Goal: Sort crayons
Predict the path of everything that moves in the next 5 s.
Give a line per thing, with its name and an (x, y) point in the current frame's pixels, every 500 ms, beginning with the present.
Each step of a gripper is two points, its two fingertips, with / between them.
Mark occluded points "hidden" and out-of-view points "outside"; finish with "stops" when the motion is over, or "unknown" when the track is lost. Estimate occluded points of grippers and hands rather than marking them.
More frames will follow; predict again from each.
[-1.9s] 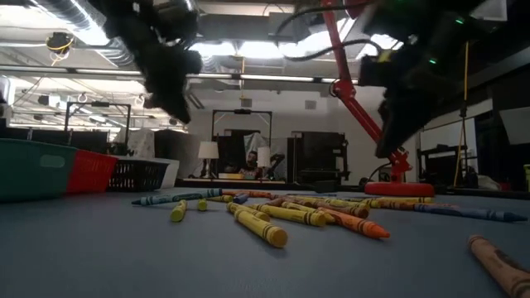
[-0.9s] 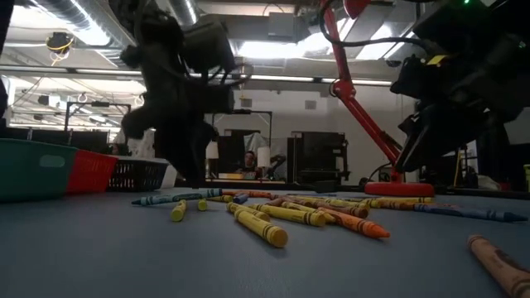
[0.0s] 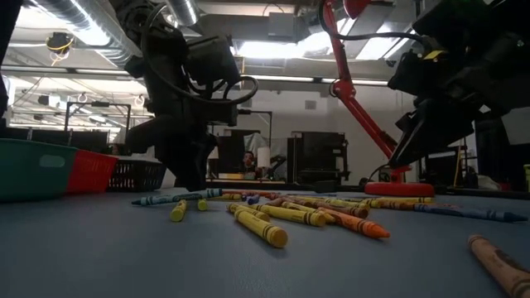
yellow crayon: (222, 197) (226, 177) (221, 152) (210, 133) hidden hidden hidden hidden hidden hidden hidden
yellow crayon: (399, 200) (399, 200) (399, 200) (399, 200) (399, 200) (399, 200) (399, 200) (397, 201) (395, 201) (397, 193) (344, 136)
robot's left gripper: (200, 203)/(199, 203) (209, 185)/(209, 185) (208, 151)/(208, 151) (175, 117)/(175, 117) (114, 146)/(113, 146) (105, 159)/(104, 162) (105, 159)/(103, 162) (105, 159)/(103, 162) (106, 159)/(104, 162) (143, 142)/(143, 143) (221, 100)/(221, 95)
robot's right gripper: (399, 165)/(392, 168) (390, 163)/(390, 168) (396, 171)/(397, 175) (396, 172)/(397, 175) (395, 171)/(396, 174) (392, 169)/(395, 174) (392, 198)/(398, 201) (388, 208)/(394, 209) (392, 209)/(392, 209) (386, 199)/(387, 200) (328, 136)/(328, 137)

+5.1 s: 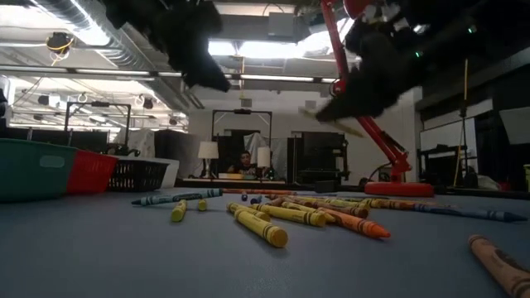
yellow crayon: (331, 123) (313, 72) (297, 38) (291, 29) (282, 26) (282, 26) (283, 30) (285, 34) (284, 36) hidden (78, 104)
robot's left gripper: (229, 89)/(229, 84) (247, 47)/(245, 40) (256, 27)/(254, 18) (261, 18)/(259, 9) (263, 11)/(262, 2) (266, 2)/outside (273, 17)/(273, 9) (273, 13)/(273, 12) (266, 19)/(266, 18) (170, 60)/(170, 59) (71, 99)/(71, 99)
robot's right gripper: (316, 118)/(316, 119) (295, 64)/(295, 66) (287, 31)/(287, 33) (278, 12)/(278, 14) (272, 19)/(272, 21) (272, 21)/(273, 22) (272, 23)/(273, 24) (272, 26)/(273, 27) (272, 31)/(274, 38) (283, 72)/(285, 78) (284, 81)/(288, 84)

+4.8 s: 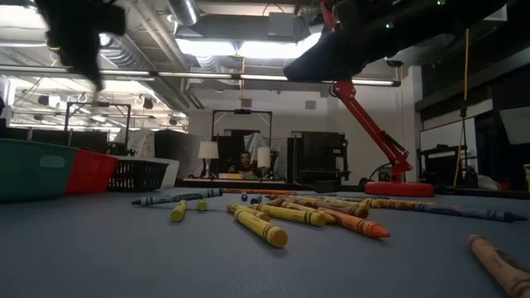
yellow crayon: (94, 93) (55, 121) hidden hidden hidden hidden hidden hidden hidden hidden hidden
orange crayon: (268, 193) (268, 193) (268, 193) (268, 193) (268, 193) (257, 181) (239, 161) (221, 142) (200, 122) (202, 130) (203, 133)
robot's left gripper: (99, 90)/(99, 90) (66, 106)/(66, 105) (74, 121)/(77, 121) (137, 99)/(140, 95) (142, 96)/(144, 92) (149, 108)/(151, 106) (190, 125)/(190, 123) (217, 125)/(216, 123) (216, 123)/(216, 120) (215, 124)/(215, 120) (212, 127)/(211, 124)
robot's right gripper: (284, 75)/(287, 80) (283, 92)/(288, 96) (283, 153)/(289, 153) (283, 189)/(289, 188) (285, 199)/(289, 198) (287, 199)/(287, 199) (267, 183)/(268, 183) (242, 149)/(242, 151) (224, 125)/(224, 126) (228, 138)/(228, 139) (226, 133)/(226, 134)

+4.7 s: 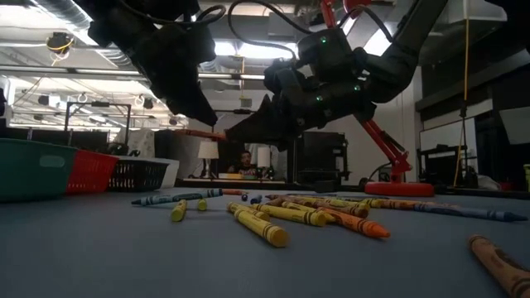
robot's left gripper: (214, 125)/(214, 121) (210, 129)/(209, 126) (204, 134)/(203, 131) (204, 133)/(204, 133) (196, 134)/(197, 134) (162, 136)/(162, 137) (144, 142)/(147, 144) stops
robot's right gripper: (227, 137)/(228, 138) (226, 133)/(226, 134) (226, 132)/(226, 134) (226, 134)/(227, 135) (243, 169)/(247, 172) (260, 192)/(264, 193) (255, 187)/(259, 188) (262, 196)/(266, 196) (264, 197)/(268, 196) (251, 183)/(256, 183) (271, 195)/(275, 193)

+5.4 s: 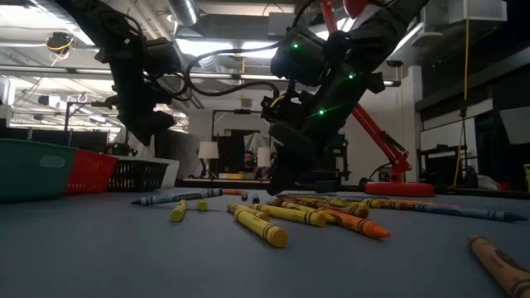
brown crayon: (298, 201) (298, 201) (298, 201) (298, 201) (288, 193) (278, 184) (268, 175) (178, 97) (101, 67) (57, 60) (42, 83)
robot's left gripper: (144, 142)/(148, 145) (144, 142)/(148, 145) (144, 142)/(148, 145) (144, 142)/(148, 145) (144, 142)/(148, 145) (144, 142)/(148, 145) (167, 143)/(171, 144) stops
robot's right gripper: (271, 195)/(276, 193) (277, 181)/(282, 179) (286, 192)/(291, 190) (287, 199)/(292, 197) (283, 205)/(285, 205) (282, 202)/(283, 201) (251, 173)/(252, 173) (163, 79)/(164, 80) (75, 38)/(77, 39) (38, 32)/(40, 33) (29, 68)/(31, 69)

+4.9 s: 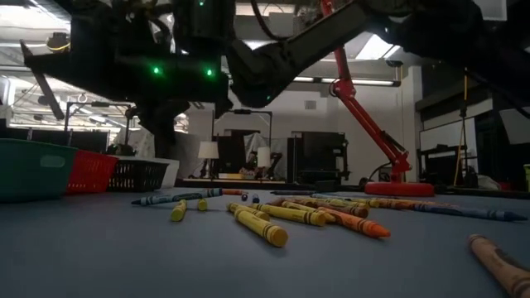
brown crayon: (42, 80) (41, 95) hidden hidden hidden hidden hidden hidden hidden hidden hidden
robot's left gripper: (170, 143)/(174, 144) (170, 143)/(174, 144) (170, 143)/(174, 144) (173, 143)/(177, 143) (198, 134)/(200, 133) (207, 127)/(207, 125) (234, 132)/(234, 130) (236, 170)/(236, 170) (229, 179)/(229, 179) (223, 199)/(222, 200) (219, 203)/(219, 204)
robot's right gripper: (30, 61)/(32, 62) (28, 75)/(31, 76) (22, 72)/(37, 77) (55, 68)/(65, 75) (161, 67)/(161, 74) (271, 88)/(264, 96) (333, 106)/(325, 113) (377, 132)/(371, 134) (412, 170)/(407, 169) (407, 172)/(402, 171) (402, 171)/(400, 171)

